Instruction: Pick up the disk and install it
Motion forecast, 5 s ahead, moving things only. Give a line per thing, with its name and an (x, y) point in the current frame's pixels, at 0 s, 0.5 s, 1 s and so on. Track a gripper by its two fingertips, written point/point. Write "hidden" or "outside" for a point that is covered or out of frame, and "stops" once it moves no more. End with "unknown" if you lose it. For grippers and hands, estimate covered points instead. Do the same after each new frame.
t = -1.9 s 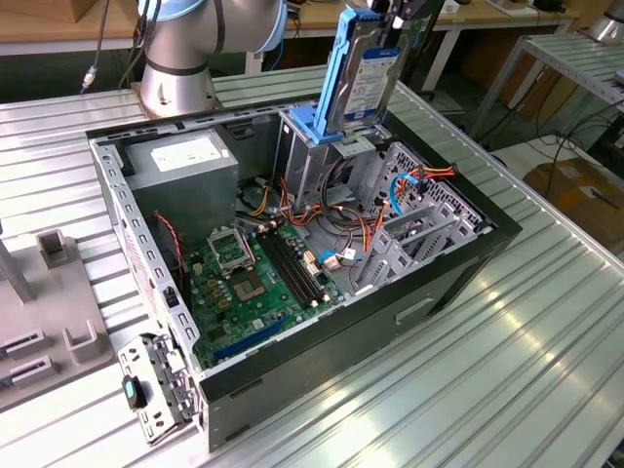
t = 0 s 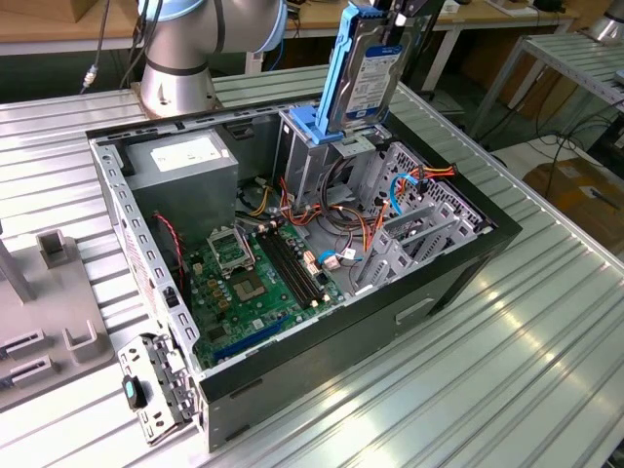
hard disk in blue caddy: (365, 70) (366, 72) (368, 74) (371, 76) (376, 80) (382, 84) (390, 91) (396, 96) (401, 99) (406, 102) (410, 106)
gripper: (376, 31)/(389, 42) (376, 31)/(389, 42) (378, 32)/(391, 43) (382, 35)/(396, 46) (388, 39)/(401, 50) (395, 44)/(409, 56) (402, 49)/(417, 62) (409, 54)/(424, 67) (416, 59)/(431, 72) (421, 63)/(437, 76) (427, 67)/(442, 80)

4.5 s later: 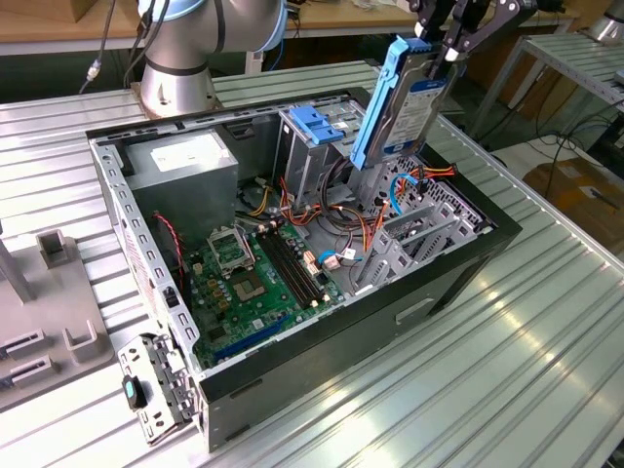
hard disk in blue caddy: (406, 102) (410, 106) (414, 110) (419, 114) (423, 117) (430, 123) (438, 129) (442, 133) (445, 136) (448, 138) (449, 141)
gripper: (421, 63)/(437, 76) (427, 67)/(442, 80) (431, 70)/(447, 84) (436, 74)/(452, 87) (440, 77)/(457, 91) (444, 80)/(461, 94) (455, 88)/(473, 103) (460, 91)/(477, 106) (464, 94)/(482, 109) (468, 97)/(486, 112) (468, 98)/(486, 113)

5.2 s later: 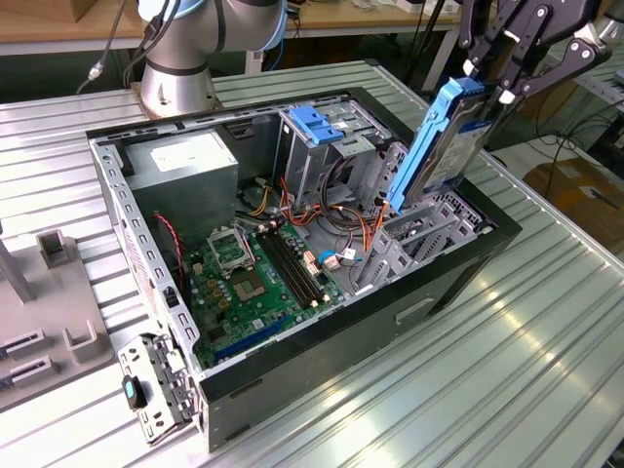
hard disk in blue caddy: (449, 142) (448, 152) (447, 160) (444, 165) (443, 166) (443, 167) (443, 167) (443, 168) (441, 170) (440, 173) (439, 175)
gripper: (468, 99)/(486, 115) (469, 109)/(487, 124) (469, 119)/(487, 134) (466, 125)/(483, 141) (465, 127)/(482, 142) (465, 127)/(482, 142) (465, 127)/(482, 142) (464, 128)/(482, 143) (463, 131)/(480, 146) stops

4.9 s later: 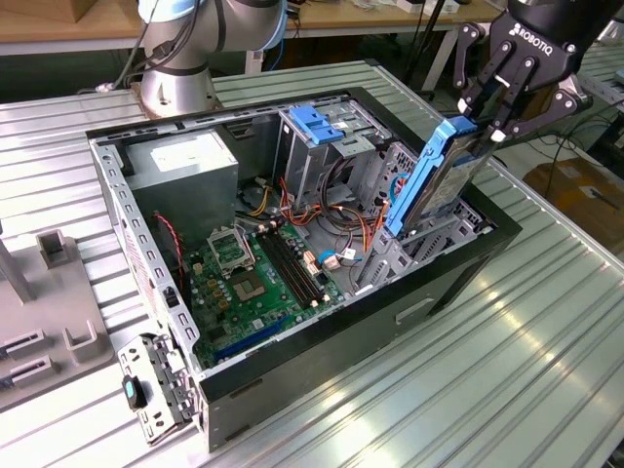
hard disk in blue caddy: (439, 175) (438, 177) (437, 179) (435, 182) (431, 188) (427, 195) (424, 202) (420, 209) (416, 215) (412, 221) (409, 226)
gripper: (462, 134)/(479, 149) (462, 135)/(478, 150) (460, 138)/(476, 153) (458, 142)/(474, 157) (454, 148)/(470, 163) (450, 156)/(465, 171) (446, 162)/(461, 177) (442, 169)/(457, 183) (437, 177)/(452, 191) (433, 184)/(447, 198) (430, 190)/(443, 204)

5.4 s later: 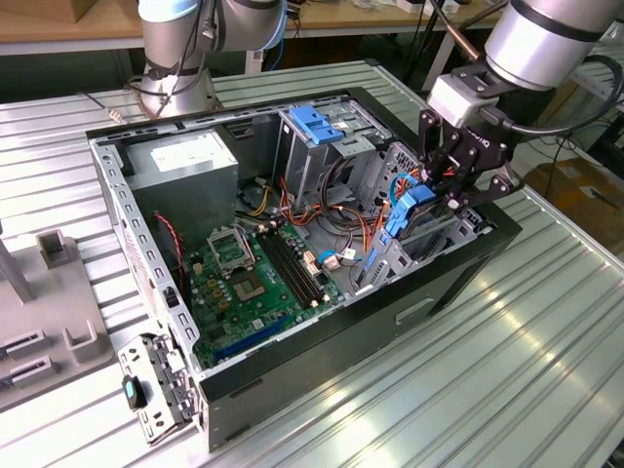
hard disk in blue caddy: (407, 231) (405, 233) (400, 241) (393, 254) stops

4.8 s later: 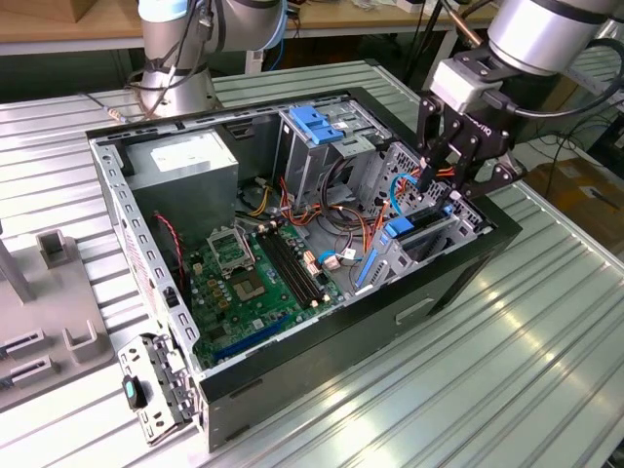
gripper: (426, 185)/(444, 203) (424, 180)/(442, 198) (425, 175)/(442, 193) (422, 172)/(439, 189) (422, 177)/(439, 194) (422, 178)/(439, 195) (422, 179)/(439, 195) (427, 184)/(433, 190) (429, 186)/(432, 189) (428, 187)/(431, 191) (427, 191)/(431, 195)

